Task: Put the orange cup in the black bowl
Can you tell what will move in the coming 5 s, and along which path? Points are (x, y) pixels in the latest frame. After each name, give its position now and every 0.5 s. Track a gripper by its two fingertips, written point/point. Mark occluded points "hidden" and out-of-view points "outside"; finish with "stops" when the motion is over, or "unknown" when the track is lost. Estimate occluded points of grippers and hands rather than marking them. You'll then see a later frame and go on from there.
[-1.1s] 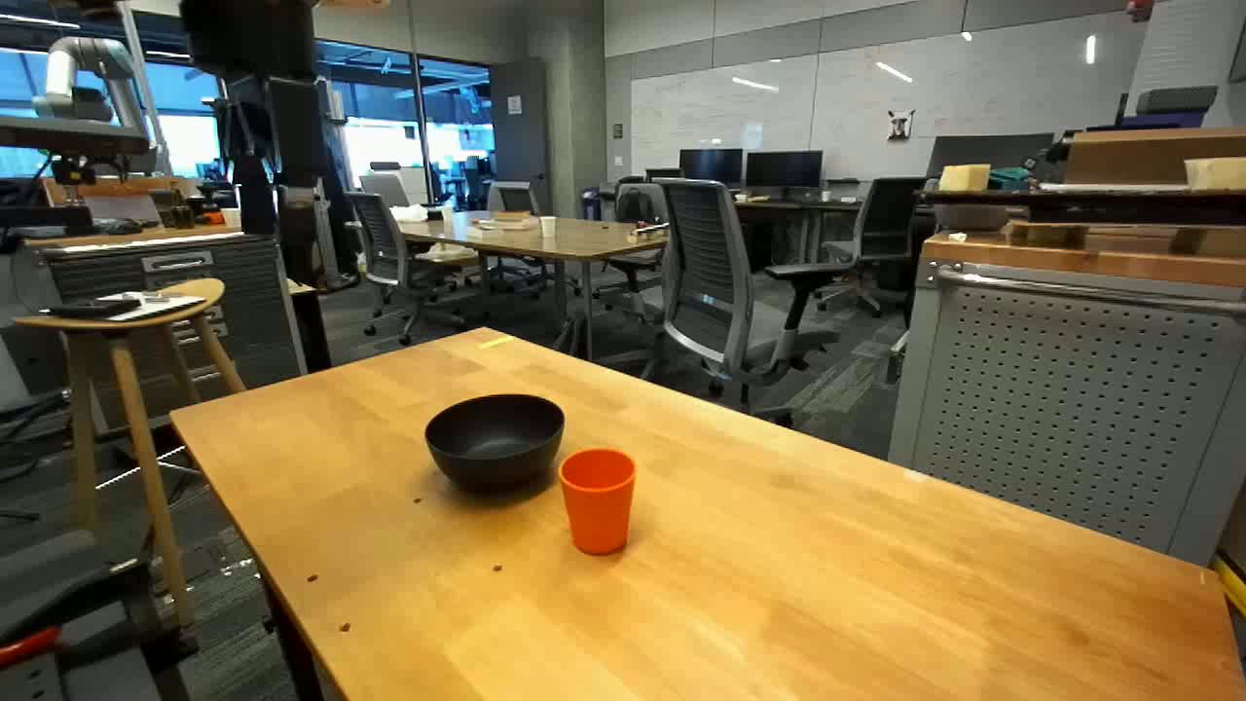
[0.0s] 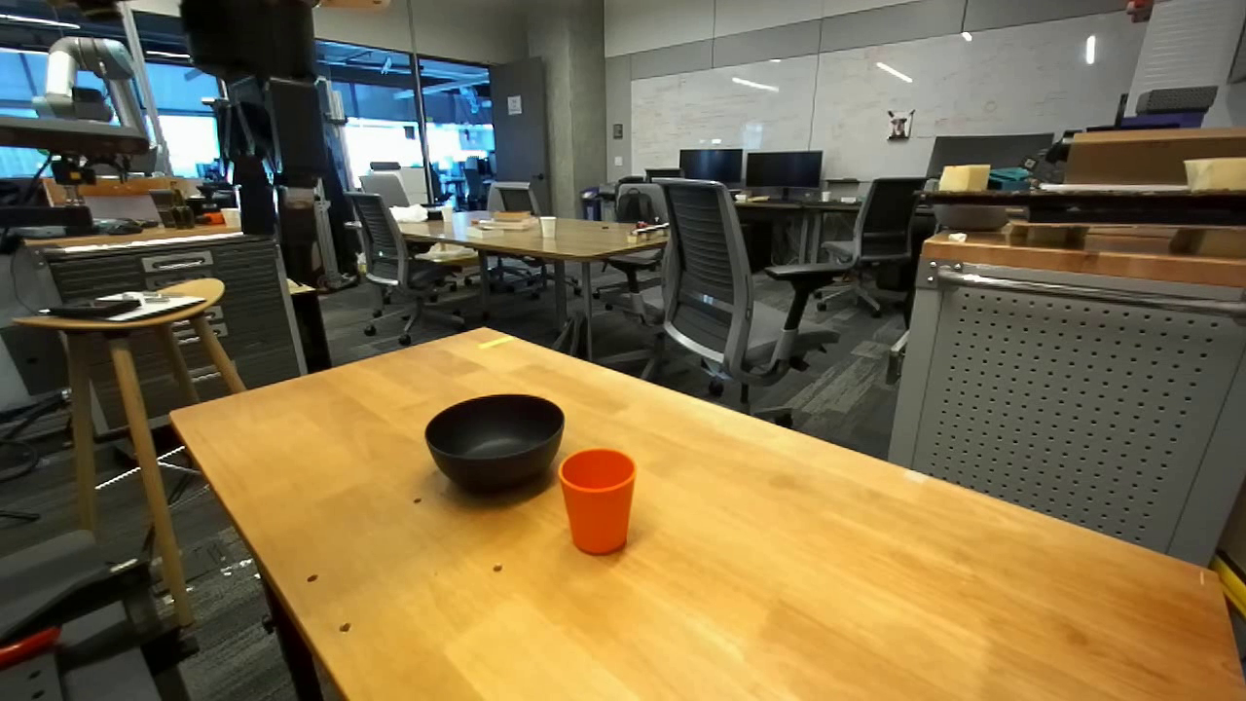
orange cup: (598, 500) (598, 500) (598, 500) (598, 500) (598, 500) (598, 500) (598, 500) (598, 500) (607, 496) (580, 471) (528, 431)
gripper: (300, 241)/(262, 236) (408, 256)/(362, 261) (508, 294)/(465, 277) (566, 355)/(523, 332) (621, 404)/(575, 380) (619, 434)/(575, 408) (604, 447)/(563, 419) (583, 469)/(557, 449) (589, 465)/(585, 463) (587, 458)/(585, 457) (512, 407)/(509, 406)

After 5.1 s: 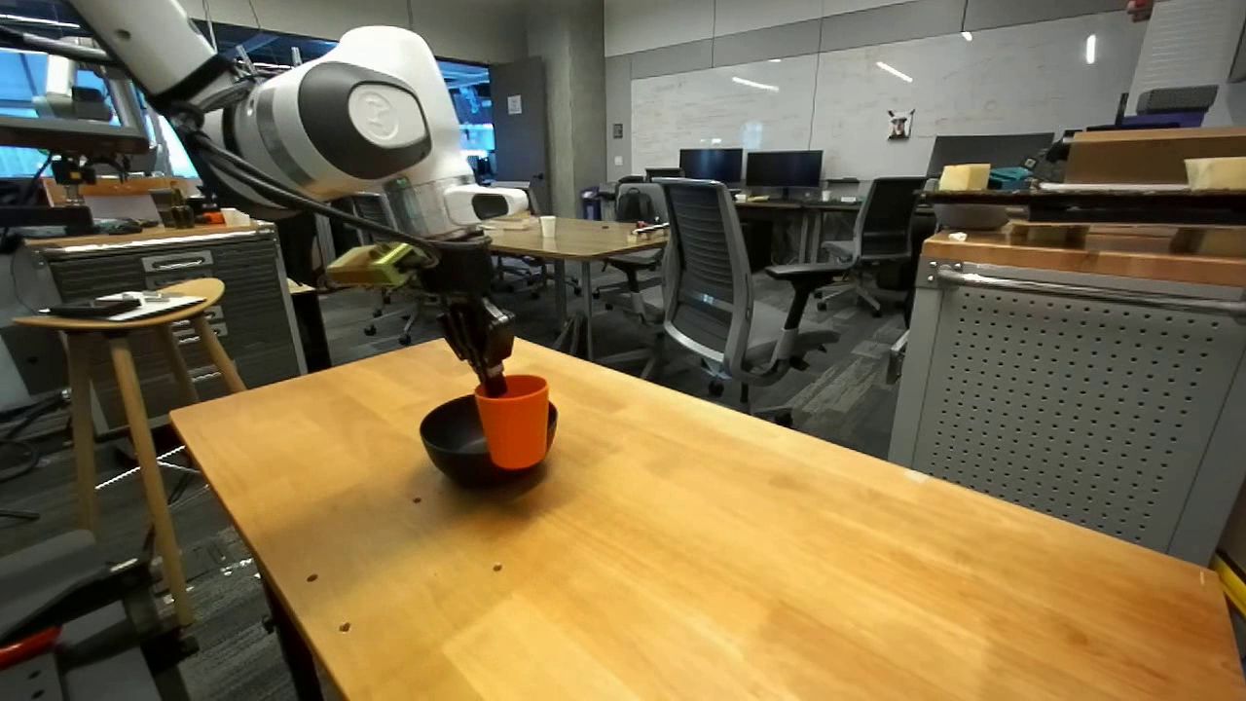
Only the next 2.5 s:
orange cup: (514, 421) (483, 391) (490, 414) (509, 431) stops
gripper: (499, 396)/(496, 395) (465, 369)/(462, 369) (472, 392)/(470, 392) (497, 416)/(493, 415) (499, 422)/(469, 415) (494, 363)/(449, 360)

